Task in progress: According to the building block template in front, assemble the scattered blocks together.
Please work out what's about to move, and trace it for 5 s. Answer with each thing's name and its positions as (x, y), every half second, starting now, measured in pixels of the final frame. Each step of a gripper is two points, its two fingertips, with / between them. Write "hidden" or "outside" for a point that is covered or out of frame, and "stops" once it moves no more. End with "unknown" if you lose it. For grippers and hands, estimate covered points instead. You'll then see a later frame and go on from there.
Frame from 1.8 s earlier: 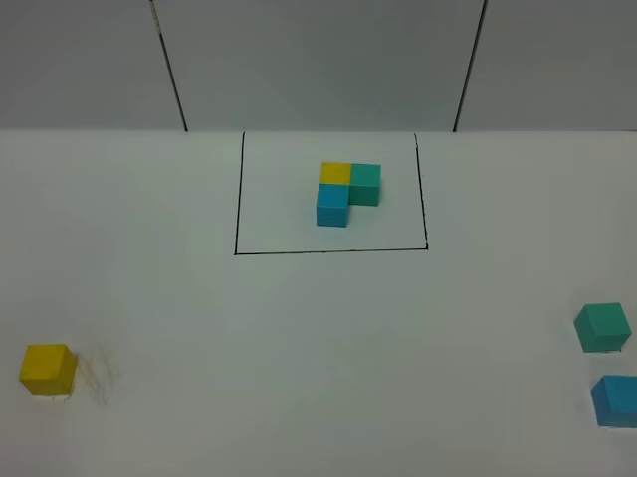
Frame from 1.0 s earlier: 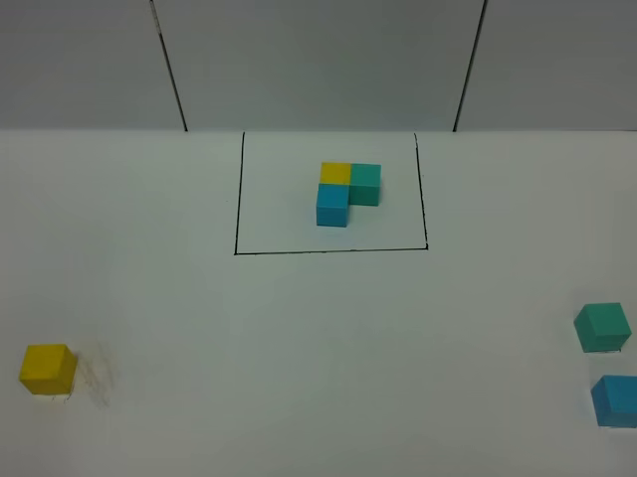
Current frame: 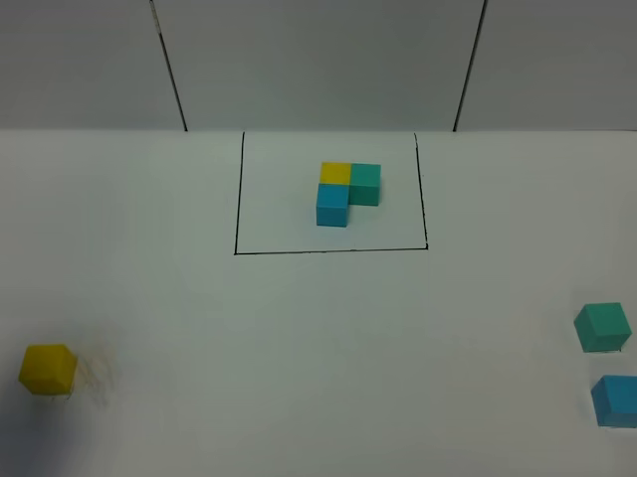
yellow cube: (48, 370) (48, 370) (48, 370) (48, 370) (72, 358) (165, 335) (276, 326) (318, 344) (322, 348) stops
left gripper: outside (38, 352)/(0, 354) (54, 360)/(0, 362) (69, 370)/(3, 376) (91, 363)/(43, 359) (172, 349)/(158, 322) (277, 340)/(275, 313) (319, 360)/(318, 330) (325, 367)/(321, 326) (347, 338)/(326, 316) (259, 203)/(234, 196)

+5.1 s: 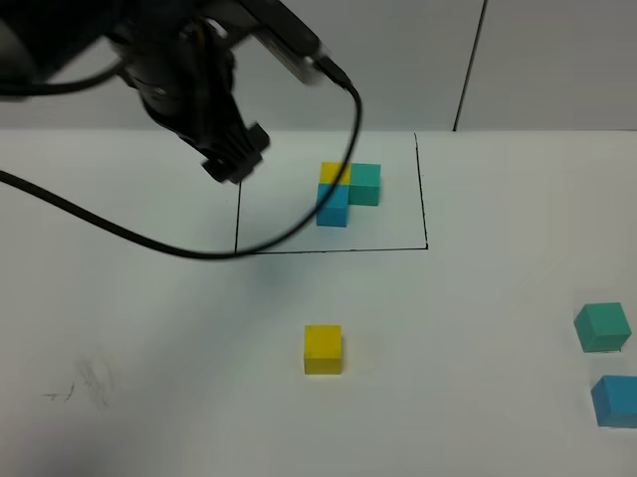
left gripper: (240, 178)/(216, 173) (78, 125)/(32, 128) outside outside outside outside outside outside outside outside outside
right gripper: outside outside outside outside outside outside outside outside outside (601, 248)/(635, 245) (589, 287)/(635, 284)

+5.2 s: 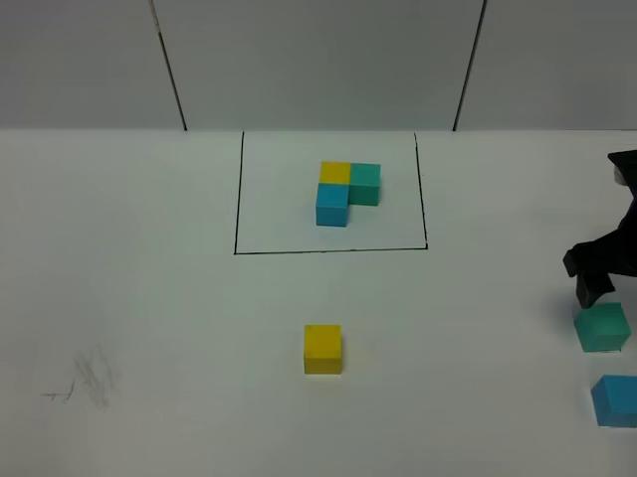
green cube: (602, 327) (602, 327) (602, 327) (600, 331) (546, 330) (452, 333) (407, 342) (389, 343) (376, 345) (362, 348) (349, 348)
right gripper: (584, 304)/(635, 301) (566, 325)/(635, 322) (561, 337)/(635, 333) (579, 335)/(622, 326) (535, 341)/(553, 316) (451, 351)/(451, 320) (410, 359)/(407, 328) (391, 358)/(388, 328) (377, 361)/(374, 330) (363, 364)/(361, 333) (349, 364)/(347, 333)

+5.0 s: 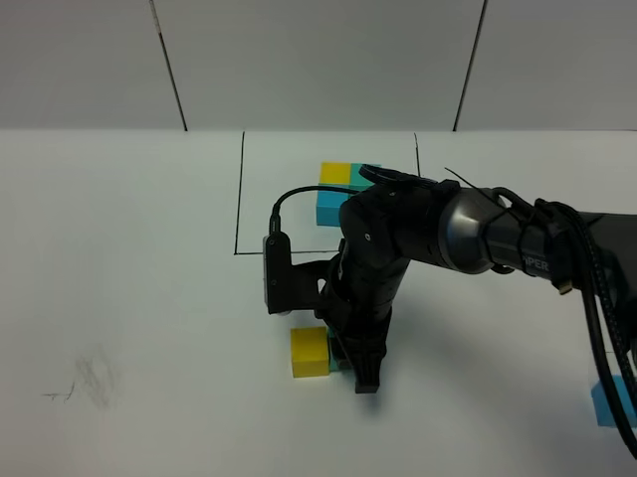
blue cube: (619, 401) (619, 401) (619, 401) (619, 401) (619, 401) (619, 401) (619, 401) (616, 398) (608, 401) (601, 406) hidden
right gripper: (347, 364)/(345, 333) (346, 370)/(345, 328) (374, 348)/(362, 311) (487, 313)/(465, 285) (594, 344)/(601, 313) (591, 391)/(635, 388) (582, 412)/(635, 408) (590, 410)/(635, 405) (588, 415)/(634, 411) (511, 438)/(573, 435) (368, 457)/(446, 454)

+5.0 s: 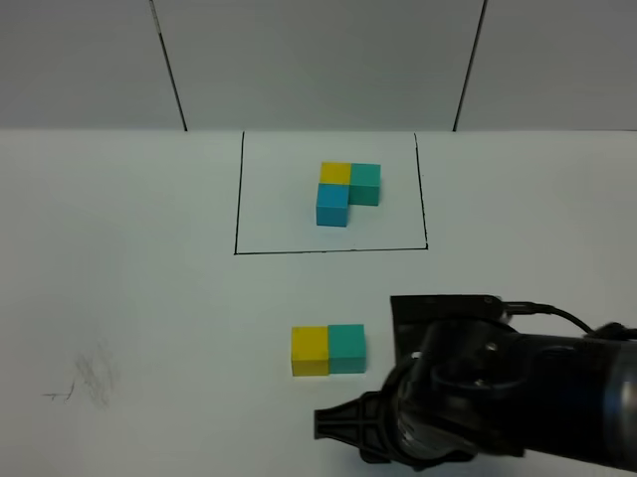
blue cube: hidden (326, 421) (309, 407) (301, 394) (298, 396) (305, 392) (308, 387) (308, 384) (308, 384) (311, 388) (314, 390)
right gripper: (375, 459)/(453, 456) (290, 434)/(367, 427) (268, 422)/(342, 415) (261, 411)/(334, 404) (259, 413)/(331, 404) (266, 404)/(338, 396) (269, 398)/(339, 392) (270, 397)/(338, 389) (270, 397)/(339, 389) (272, 414)/(368, 393) (335, 343)/(434, 305)

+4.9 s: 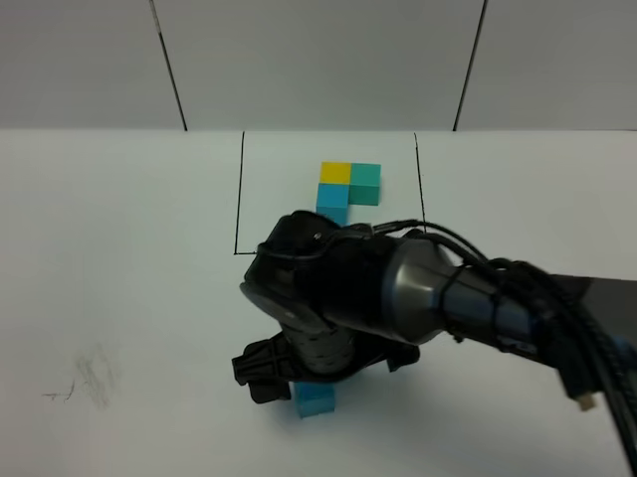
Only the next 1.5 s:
right gripper: (269, 398)/(403, 365) (544, 167)/(533, 115) outside outside

